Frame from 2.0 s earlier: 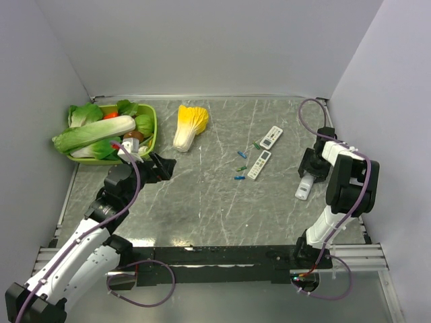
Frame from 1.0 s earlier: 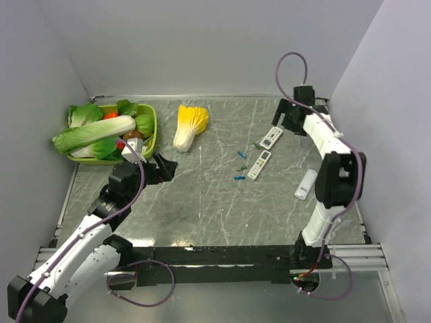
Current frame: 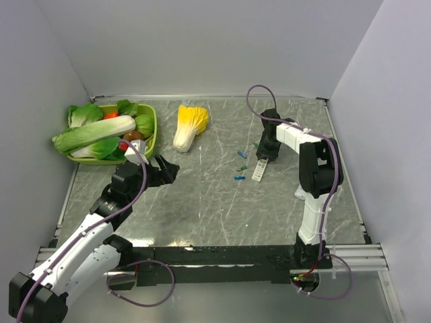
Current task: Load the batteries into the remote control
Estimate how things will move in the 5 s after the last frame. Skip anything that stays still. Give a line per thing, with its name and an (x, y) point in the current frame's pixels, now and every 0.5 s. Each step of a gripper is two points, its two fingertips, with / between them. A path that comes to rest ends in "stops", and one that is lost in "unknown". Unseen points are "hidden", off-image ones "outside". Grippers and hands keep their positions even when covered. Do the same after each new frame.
long white remote control: (261, 166) (239, 159) (215, 160) (201, 165) (200, 166) (194, 162) (187, 159) (182, 156) (185, 150) (184, 147) (178, 154)
white battery cover: hidden hidden hidden hidden hidden (200, 175) (195, 171) (191, 168) (194, 161) (194, 158) (190, 165)
robot's left gripper: (159, 168)/(178, 166) (175, 163)/(190, 165) (193, 162)/(203, 167) (198, 158)/(202, 165) (201, 161)/(202, 163) (195, 158)/(198, 158) (181, 155)/(185, 151) (180, 157)/(184, 152) (171, 158)/(180, 150) (177, 149)/(181, 149) (181, 145)/(182, 146)
robot's right gripper: (261, 160)/(267, 162) (248, 155)/(255, 157) (206, 149)/(207, 147) (197, 157)/(196, 154) (196, 157)/(194, 154) (194, 155)/(196, 147) (188, 169)/(202, 156) (188, 175)/(197, 168) (193, 168)/(196, 166) (191, 168)/(192, 166) (188, 175)/(189, 174)

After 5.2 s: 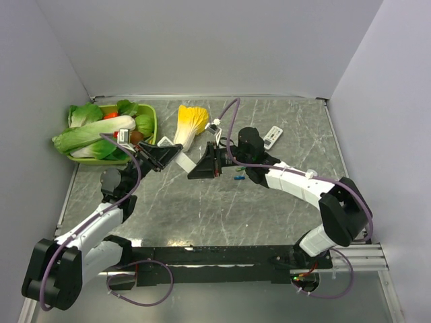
long white remote control: (178, 155) (179, 161) (180, 166) (182, 170) (179, 168) (181, 173) (181, 179) (182, 185) (182, 189) stops
white battery cover: (189, 166) (190, 171) (192, 176) (194, 180) (190, 183) hidden hidden hidden (177, 165) stops
robot's left gripper: (181, 145)/(181, 146) (182, 156)/(183, 156) (180, 156)/(181, 156) (179, 160)/(180, 159) (177, 159)/(178, 158) (179, 165)/(181, 163) (174, 163)/(176, 163) (184, 176)/(186, 177) stops
robot's right gripper: (188, 175)/(188, 174) (184, 168)/(189, 167) (184, 167)/(187, 167) (188, 171)/(191, 171) (198, 181)/(202, 181) (209, 182)/(214, 181) (231, 169)/(240, 164) (239, 180)/(244, 174) (239, 173)/(248, 171) (241, 171)/(250, 170) (244, 178)/(252, 182)

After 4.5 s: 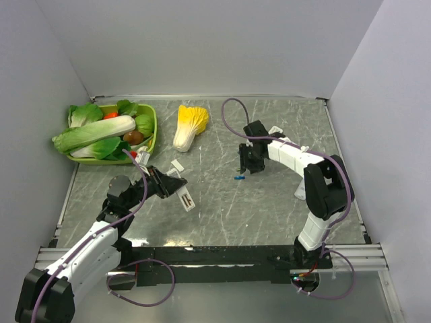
long white remote control: (181, 190) (181, 189) (180, 188) (180, 188) (180, 187) (184, 185) (186, 178) (184, 172) stops
blue battery: (240, 178) (240, 178) (240, 178) (238, 180) (232, 181) (216, 165) (202, 173) (195, 183) stops
robot's left gripper: (184, 179)/(186, 180) (184, 179)/(186, 180) (182, 178)/(184, 179) (182, 178)/(183, 179) (182, 177)/(184, 178) (185, 174)/(187, 174) (188, 165)/(189, 166) (188, 159)/(189, 160) stops
robot's right gripper: (242, 172)/(251, 172) (244, 178)/(251, 182) (242, 174)/(248, 181) (242, 176)/(245, 180) (236, 182)/(236, 182) (216, 159)/(216, 159) (195, 169)/(195, 169) (189, 178)/(189, 178) (187, 176)/(187, 176) stops

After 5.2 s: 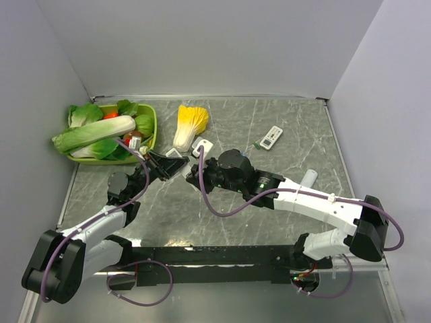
long white remote control: (184, 169) (184, 167) (184, 166) (184, 164) (186, 167) (188, 172) (188, 179) (190, 187) (191, 190) (193, 190) (197, 186)
blue battery: hidden hidden hidden (202, 193) (225, 224) (250, 257) (251, 257) (251, 257) (244, 249) (231, 225) (214, 190)
robot's left gripper: (188, 158)/(188, 158) (188, 156)/(188, 157) (187, 155)/(188, 156) (187, 155)/(188, 155) (188, 155)/(188, 155) (187, 164)/(189, 164) (186, 170)/(188, 170) (190, 178)/(192, 178) (189, 180)/(191, 180) (193, 183)/(195, 184) (198, 175)/(199, 176)
robot's right gripper: (187, 178)/(189, 175) (185, 181)/(189, 174) (186, 179)/(191, 172) (187, 177)/(193, 171) (194, 171)/(196, 169) (230, 177)/(240, 172) (251, 231)/(264, 229) (249, 251)/(257, 250) (247, 257)/(248, 257) (231, 223)/(231, 223) (212, 188)/(212, 188)

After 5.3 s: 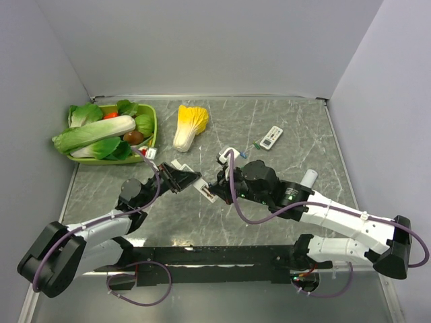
long white remote control: (199, 184) (199, 183) (199, 182) (200, 182) (201, 182) (202, 182) (203, 183) (204, 183) (204, 180) (205, 178) (209, 178)
robot's left gripper: (200, 173)/(201, 174) (200, 172)/(201, 172) (200, 174)/(201, 174) (202, 174)/(203, 174) (203, 173)/(204, 173) (204, 172)/(204, 173) (206, 173)/(206, 174) (207, 173)/(208, 173) (207, 171)/(208, 171) (207, 168)/(208, 168) (211, 168)/(211, 168)
robot's right gripper: (210, 187)/(210, 187) (207, 189)/(207, 189) (206, 191)/(206, 191) (208, 190)/(208, 190) (211, 189)/(211, 189) (211, 190)/(211, 190) (211, 192)/(212, 191) (211, 193)/(214, 191) (212, 193)/(216, 188) (215, 194)/(221, 185) (218, 185)/(225, 168)

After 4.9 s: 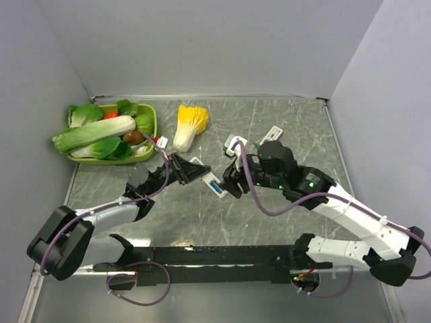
long white remote control: (208, 178) (211, 180) (211, 182) (211, 182) (211, 182) (211, 181) (210, 178) (202, 182) (195, 183) (192, 186) (190, 187)
blue battery: (216, 187) (217, 192) (216, 194) (215, 194) (216, 194) (216, 194) (217, 192) (208, 193) (202, 193) (198, 196) (195, 196)
robot's left gripper: (210, 168)/(210, 168) (214, 170)/(214, 170) (215, 173)/(215, 174) (215, 173)/(216, 173) (215, 173)/(216, 174) (215, 171)/(216, 171) (215, 167)/(215, 168) (206, 169)/(208, 169) (195, 175)/(197, 174) (191, 176)/(193, 176) (190, 178)/(192, 178)
robot's right gripper: (219, 184)/(226, 170) (220, 192)/(220, 172) (217, 196)/(215, 184) (214, 196)/(212, 186) (213, 192)/(212, 188) (212, 189)/(211, 189) (211, 184)/(211, 184) (213, 182)/(214, 171) (234, 151)/(245, 143) (236, 145)/(245, 142) (239, 152)/(245, 149)

